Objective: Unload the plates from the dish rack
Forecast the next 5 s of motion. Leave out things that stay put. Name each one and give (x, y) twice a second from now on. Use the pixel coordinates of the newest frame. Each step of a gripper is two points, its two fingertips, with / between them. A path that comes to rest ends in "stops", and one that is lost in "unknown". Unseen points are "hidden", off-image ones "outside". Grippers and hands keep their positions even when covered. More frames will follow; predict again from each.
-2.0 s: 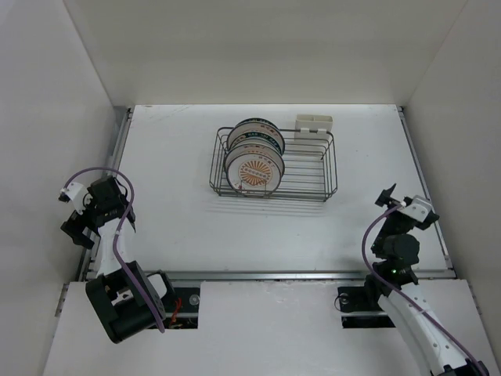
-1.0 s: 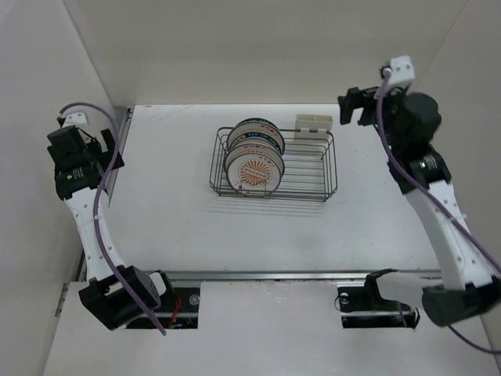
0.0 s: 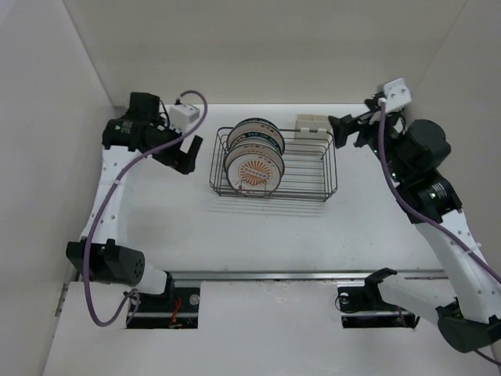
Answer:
small orange sunburst plate: (254, 174) (254, 174) (254, 174) (254, 174) (253, 165) (253, 143) (233, 184) (219, 206) (196, 196) (168, 197) (171, 199)
robot's left gripper: (167, 153)/(193, 168) (154, 161)/(186, 178) (158, 176)/(188, 189) (157, 178)/(188, 190) (157, 178)/(187, 190) (164, 175)/(194, 188) (178, 174)/(204, 186) (197, 196)/(199, 197) (176, 190)/(178, 191) (149, 194)/(152, 194) (159, 199)/(161, 198)
robot's right gripper: (329, 114)/(362, 100) (270, 169)/(291, 152) (264, 171)/(276, 162) (265, 166)/(275, 160) (267, 162)/(267, 162) (286, 131)/(286, 131) (255, 185)/(255, 185) (239, 195)/(239, 195) (240, 182)/(251, 172) (316, 140)/(336, 145) (325, 160)/(340, 163)

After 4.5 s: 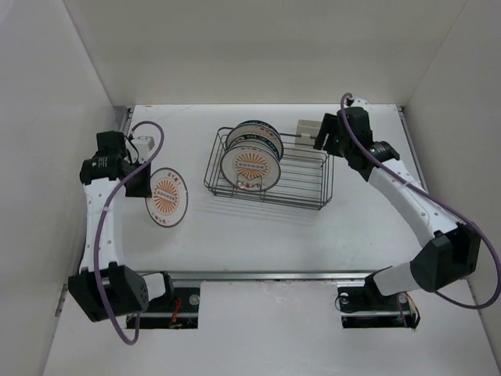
wire dish rack: (270, 168) (273, 165) (275, 163) (288, 158) (291, 155) stops
large orange sunburst plate: (250, 168) (253, 167) (256, 166) (268, 161) (272, 158) (272, 158) (272, 158) (275, 149) (273, 159) (251, 219) (240, 232)
white plate with thin dark rim: (251, 161) (254, 160) (256, 159) (268, 155) stops
green-rimmed plate: (252, 155) (254, 154) (257, 153) (269, 148) stops
large orange sunburst plate: (254, 146) (256, 146) (258, 145) (269, 140) stops
green-rimmed plate: (254, 141) (256, 140) (258, 139) (270, 135) (272, 133) (272, 133) (272, 133) (272, 133) hidden (272, 133) (272, 133)
robot's left gripper: (149, 194)/(152, 194) (159, 199)/(161, 198) (157, 201)/(160, 200) (151, 200)/(156, 199) (143, 202)/(153, 199) (138, 189)/(152, 185) (139, 195)/(156, 193) (139, 196)/(156, 194) (140, 197)/(157, 195) stops
robot's right gripper: (316, 140)/(336, 145) (325, 160)/(340, 163) (334, 157)/(334, 157) (348, 148)/(348, 148) (348, 134)/(355, 135) (328, 112)/(352, 109) (287, 156)/(299, 150) (295, 143)/(297, 142) (308, 122)/(308, 122) (273, 212)/(273, 212) (261, 221)/(261, 221)

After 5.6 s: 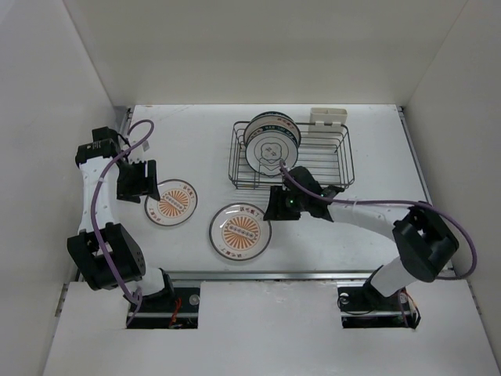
white plate with thin dark rim: (272, 154) (272, 154) (272, 154) (272, 154) (272, 154) (270, 153) (271, 142) (257, 144) (206, 184) (194, 199) (188, 202)
robot's left gripper: (141, 200)/(159, 198) (140, 199)/(158, 197) (137, 198)/(155, 197) (136, 199)/(154, 197) (135, 199)/(154, 197) (135, 199)/(154, 197) (135, 199)/(154, 197) (142, 194)/(163, 194) (157, 189)/(178, 193) (169, 197)/(174, 198) (166, 201)/(169, 201)
robot's right gripper: (264, 219)/(275, 219) (275, 152)/(292, 148) (290, 143)/(301, 140) (285, 141)/(293, 138) (285, 142)/(294, 138) (288, 151)/(294, 149) (291, 147)/(292, 146) (294, 126)/(294, 126) (230, 180)/(230, 180) (215, 194)/(215, 194) (213, 194)/(218, 189)

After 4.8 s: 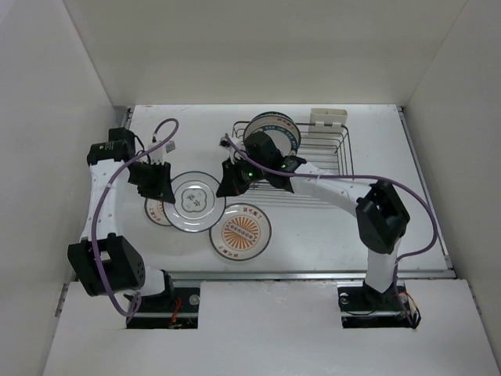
white plate with thin dark rim: (194, 201) (183, 205) (191, 210) (195, 211) (198, 211) (194, 201) (187, 193) (163, 186) (166, 193) (164, 197) (164, 197)
robot's left gripper: (171, 200)/(174, 201) (147, 196)/(148, 196) (145, 196)/(164, 195) (166, 205)/(178, 204) (175, 205)/(177, 205) (173, 193)/(174, 193) (165, 187)/(167, 187) (139, 187)/(141, 186) (139, 198)/(143, 195) (133, 199)/(139, 197) (127, 198)/(136, 195)
robot's right gripper: (216, 195)/(217, 194) (213, 188)/(220, 182) (215, 187)/(224, 181) (226, 199)/(236, 193) (228, 198)/(238, 192) (230, 196)/(240, 190) (231, 195)/(241, 189) (233, 196)/(243, 190) (233, 195)/(243, 189) (250, 167)/(268, 160) (280, 129)/(299, 124)

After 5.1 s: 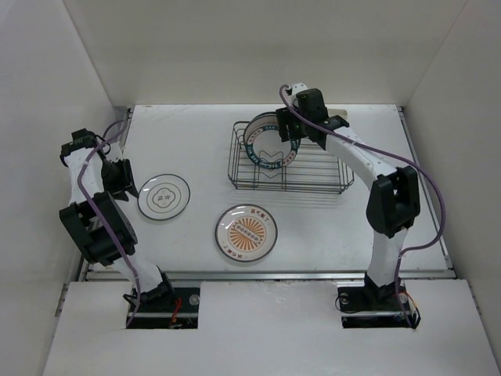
wire dish rack: (291, 155) (291, 155) (291, 155) (291, 155) (288, 159) (283, 167) stops
green-rimmed plate: (272, 146) (272, 146) (272, 146) (272, 146) (272, 136) (266, 121) (224, 153) (202, 176) (198, 177) (181, 177) (161, 182)
robot's left gripper: (129, 199)/(138, 196) (129, 199)/(138, 196) (130, 198)/(138, 196) (130, 199)/(138, 196) (130, 200)/(139, 197) (132, 200)/(142, 197) (166, 178)/(184, 183) (168, 183)/(182, 186) (176, 185)/(179, 185) (161, 179)/(163, 179) (142, 193)/(144, 192)
robot's right gripper: (281, 133)/(298, 128) (284, 132)/(297, 127) (286, 136)/(298, 131) (281, 135)/(293, 130) (284, 136)/(285, 135) (299, 110)/(299, 110) (240, 159)/(240, 159) (224, 171)/(224, 171) (222, 174)/(222, 174) (227, 166)/(240, 160) (305, 143)/(326, 147)

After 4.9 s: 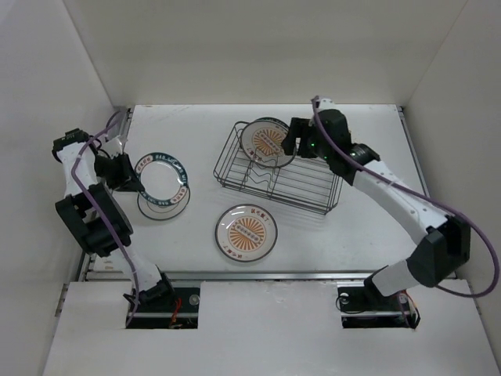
wire dish rack: (283, 167) (283, 167) (283, 167) (283, 161) (283, 159) (283, 158) (282, 159) (274, 168) (271, 171) stops
green-rimmed plate: (161, 179) (161, 187) (159, 193) (165, 195) stops
large orange sunburst plate: (268, 144) (268, 144) (268, 144) (268, 141) (267, 139) (267, 139) (267, 138) (266, 134) (268, 128) (294, 133) (312, 145)
robot's left gripper: (143, 190)/(145, 189) (143, 199)/(145, 197) (139, 203)/(146, 199) (143, 211)/(151, 206) (144, 211)/(152, 206) (139, 206)/(149, 202) (139, 206)/(149, 202) (140, 208)/(150, 204) (140, 208)/(150, 204) (172, 159)/(187, 160) (205, 148)/(221, 152)
robot's right gripper: (283, 143)/(303, 144) (327, 164)/(348, 171) (338, 178)/(345, 181) (341, 168)/(342, 168) (336, 149)/(352, 151) (309, 124)/(329, 119) (280, 128)/(292, 122) (284, 127)/(284, 127) (293, 114)/(293, 114) (316, 140)/(316, 140) (340, 156)/(340, 156)

